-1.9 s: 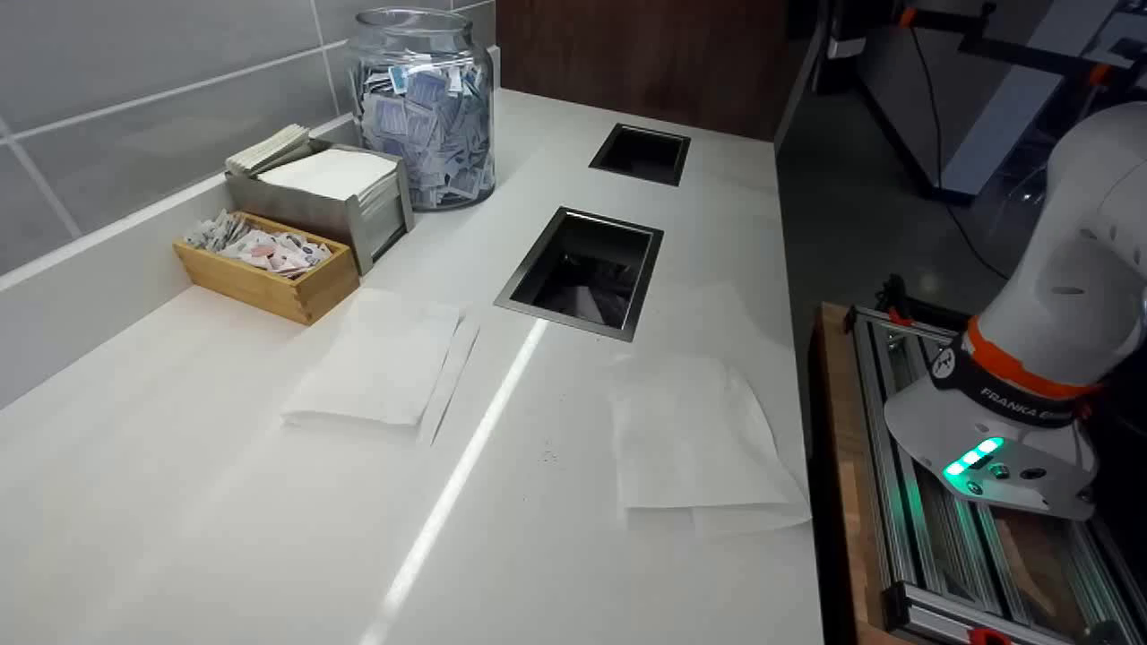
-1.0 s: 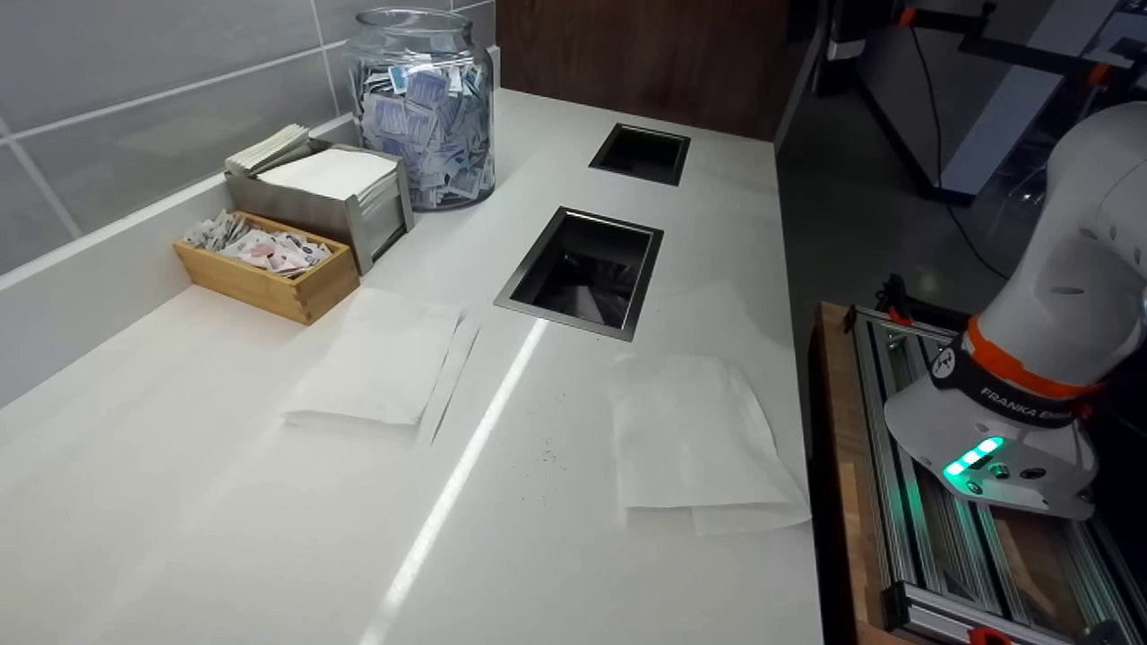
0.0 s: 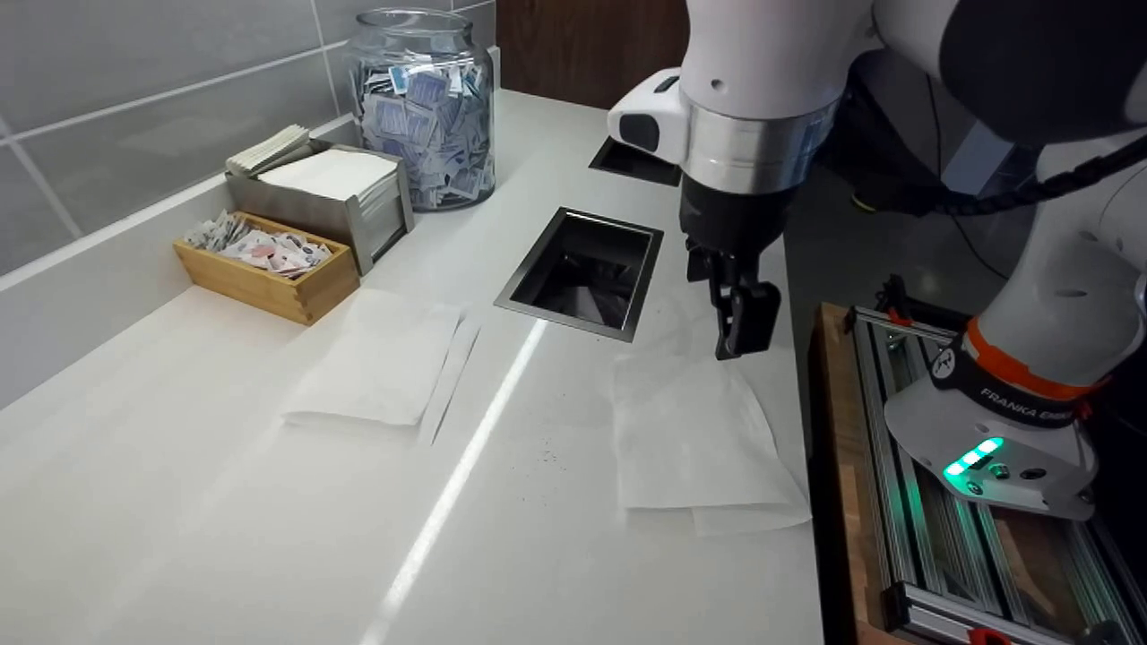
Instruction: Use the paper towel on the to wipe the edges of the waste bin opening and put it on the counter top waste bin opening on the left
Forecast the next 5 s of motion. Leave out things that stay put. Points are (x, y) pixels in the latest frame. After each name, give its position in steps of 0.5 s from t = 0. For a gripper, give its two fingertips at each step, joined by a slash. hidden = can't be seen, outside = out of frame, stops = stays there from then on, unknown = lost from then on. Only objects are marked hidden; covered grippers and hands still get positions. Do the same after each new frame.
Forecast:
white paper towel: (699, 444) (699, 444) (699, 444) (698, 445) (695, 446) (653, 444) (606, 446) (558, 454) (537, 429) (546, 443) (533, 444)
gripper: (696, 278)/(725, 349) (671, 294)/(697, 364) (670, 345)/(692, 414) (677, 379)/(700, 437) (678, 413)/(687, 433) (652, 421)/(652, 422) (600, 425)/(600, 426) (551, 433)/(551, 434) (533, 408)/(533, 410) (545, 416)/(545, 417) (530, 430)/(530, 432)

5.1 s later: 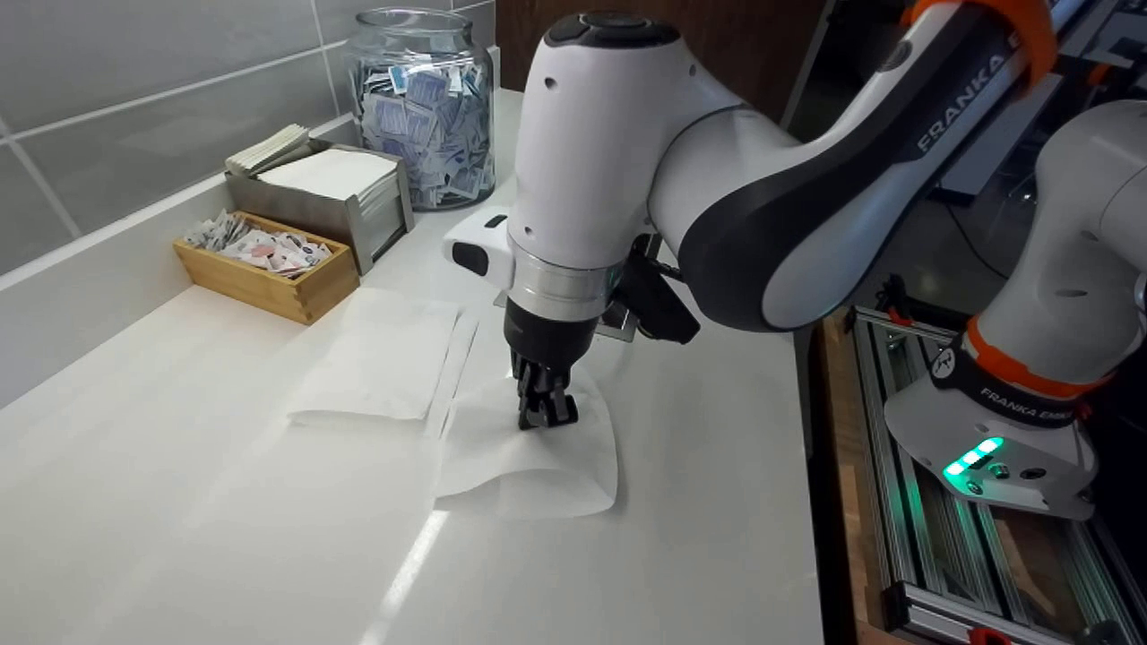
white paper towel: (530, 443) (549, 441) (536, 443) (536, 397) (579, 384) (633, 380) (665, 346) (657, 331) (647, 341) (655, 341) (674, 322)
gripper: (527, 422)/(528, 424) (544, 414)/(544, 415) (532, 420)/(532, 421) (533, 374)/(533, 375) (574, 366)/(575, 367) (625, 367)/(626, 368) (656, 334)/(656, 335) (657, 312)/(658, 313) (638, 338)/(638, 339) (648, 329)/(648, 330) (674, 302)/(674, 303)

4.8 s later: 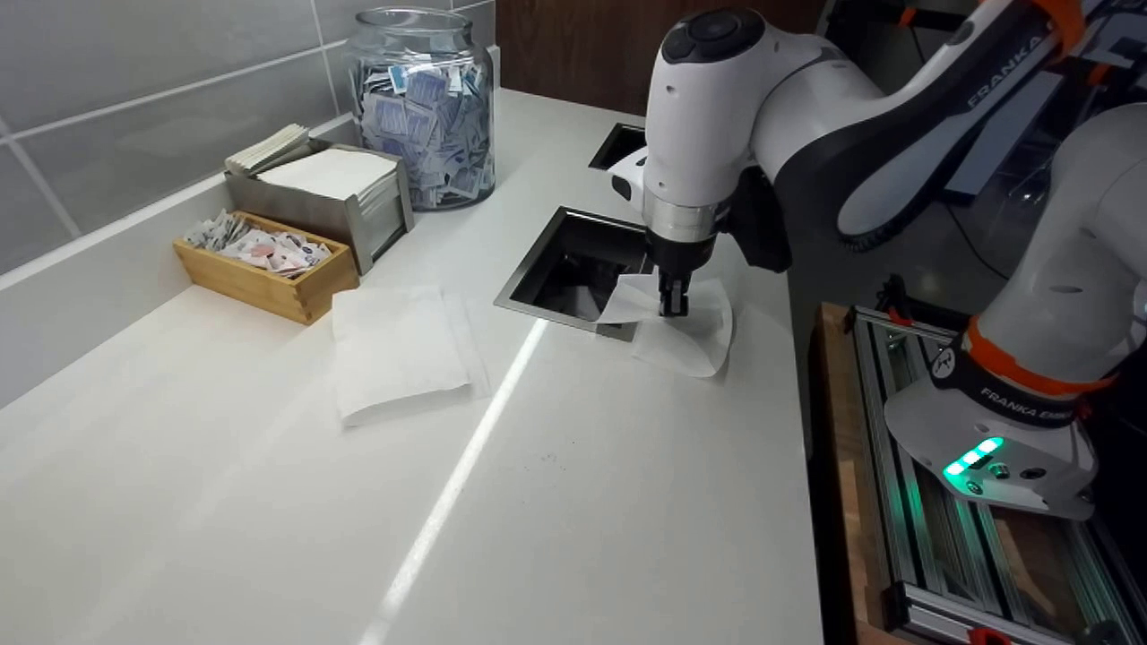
white paper towel: (672, 322) (677, 321) (625, 366) (578, 359) (547, 340) (522, 334) (544, 356) (591, 361) (627, 351) (639, 325) (612, 287)
gripper: (665, 312)/(665, 313) (672, 307)/(673, 308) (629, 345)/(629, 346) (582, 343)/(582, 344) (551, 324)/(551, 325) (526, 317)/(526, 318) (544, 344)/(544, 345) (600, 347)/(600, 348) (630, 338)/(630, 339) (635, 314)/(635, 315) (615, 275)/(615, 276)

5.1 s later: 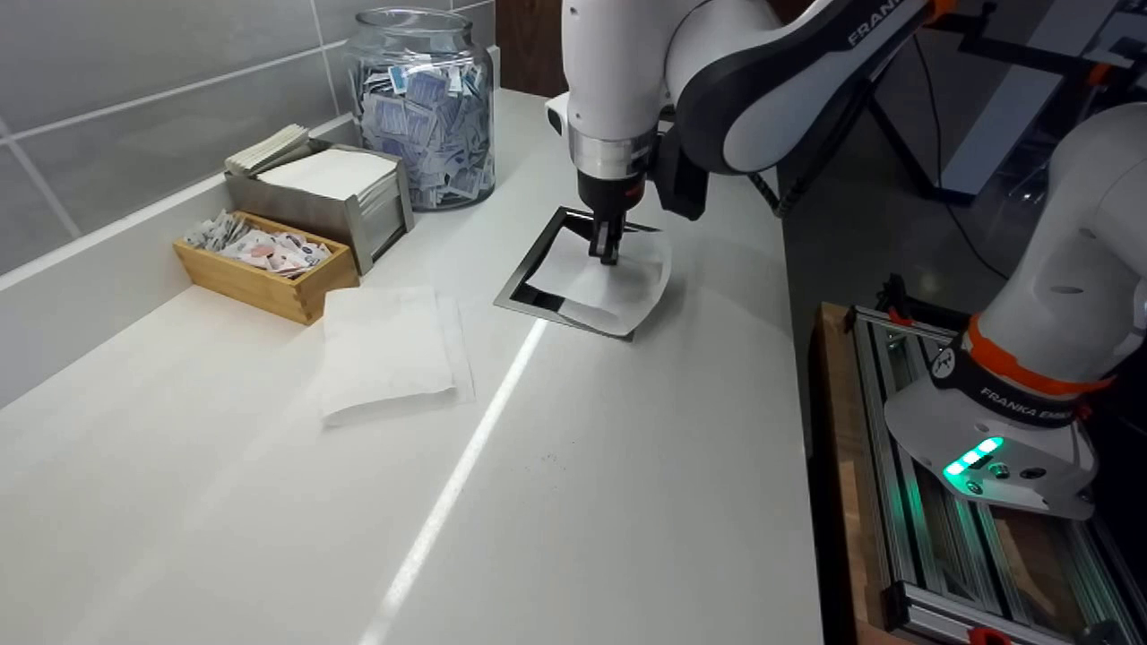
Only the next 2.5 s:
white paper towel: (602, 276) (595, 291) (588, 306) stops
gripper: (608, 260)/(608, 261) (607, 228)/(605, 233) (617, 205)/(602, 236) (623, 193)/(601, 237) (611, 191)/(582, 227) (657, 142)/(625, 173)

